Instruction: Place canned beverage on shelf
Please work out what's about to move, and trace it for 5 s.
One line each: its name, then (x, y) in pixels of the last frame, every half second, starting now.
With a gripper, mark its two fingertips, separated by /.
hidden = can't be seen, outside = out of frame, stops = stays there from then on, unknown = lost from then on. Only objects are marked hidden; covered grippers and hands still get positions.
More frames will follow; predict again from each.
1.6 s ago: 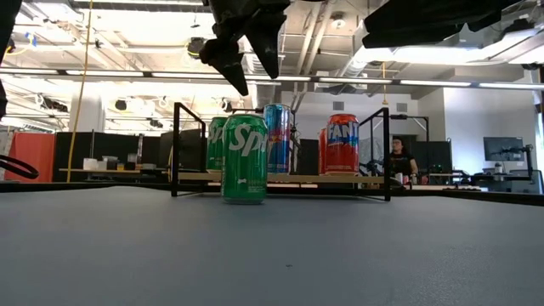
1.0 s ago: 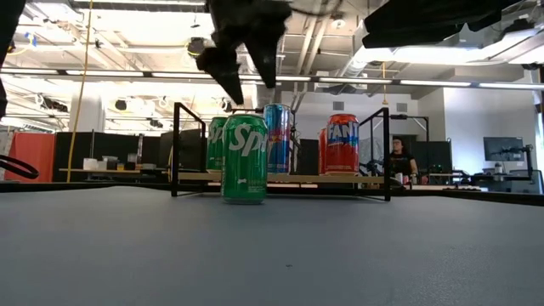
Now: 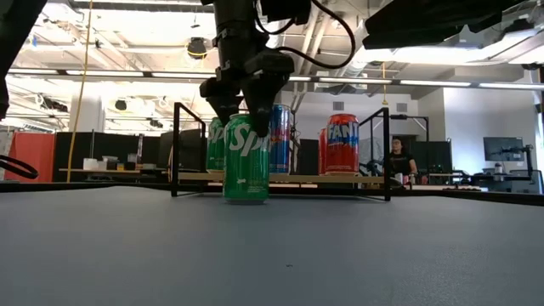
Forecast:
green Sprite can: (246, 159) (251, 142) (250, 124) (239, 116) (228, 129) (223, 139) stops
robot's left gripper: (237, 140)/(261, 138) (241, 140)/(255, 137) (242, 103)/(251, 94) (236, 103)/(246, 97) (225, 112)/(236, 111) (221, 126)/(231, 126) (220, 126)/(234, 127) (213, 126)/(228, 127) (206, 125)/(220, 127) (198, 123)/(212, 127) (189, 114)/(204, 115)
robot's right gripper: (363, 47)/(360, 59) (363, 47)/(360, 59) (363, 47)/(360, 59) (351, 57)/(350, 68) (334, 72)/(338, 76) (335, 77)/(339, 79) stops

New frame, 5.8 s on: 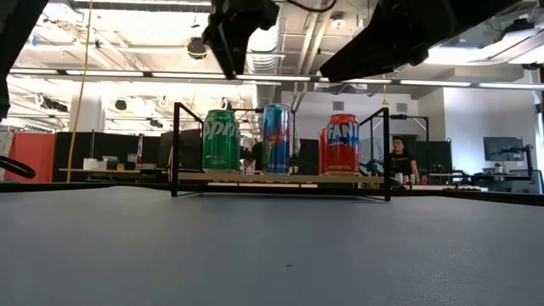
robot's left gripper: (231, 81)/(239, 77) (235, 108)/(235, 108) (242, 118)/(242, 118) (233, 129)/(233, 129) (236, 76)/(236, 76) (204, 40)/(204, 40) (164, 36)/(164, 36) (134, 70)/(134, 70) (64, 26)/(64, 26) (122, 80)/(122, 80) (122, 81)/(122, 81)
robot's right gripper: (318, 86)/(325, 90) (316, 86)/(322, 91) (317, 87)/(322, 92) (314, 90)/(321, 94) (316, 90)/(321, 92) (340, 4)/(340, 21) (375, 9)/(374, 10) (399, 85)/(399, 85) (401, 92)/(401, 92) (402, 160)/(402, 160) (412, 183)/(412, 183)

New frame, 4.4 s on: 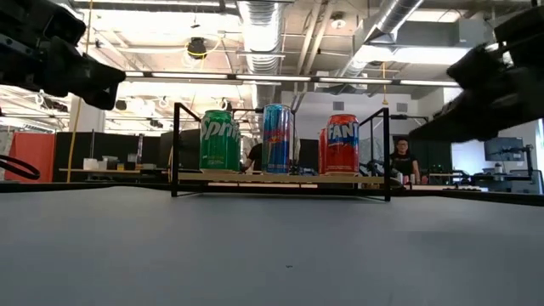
robot's right gripper: (404, 148)/(404, 148) (411, 183)/(411, 183) (412, 183)/(412, 183) (412, 183)/(412, 183) (412, 183)/(412, 183) (412, 183)/(412, 183) (412, 183)/(412, 183) (415, 189)/(415, 189) (418, 148)/(418, 148) (417, 116)/(417, 116) (417, 116)/(417, 116)

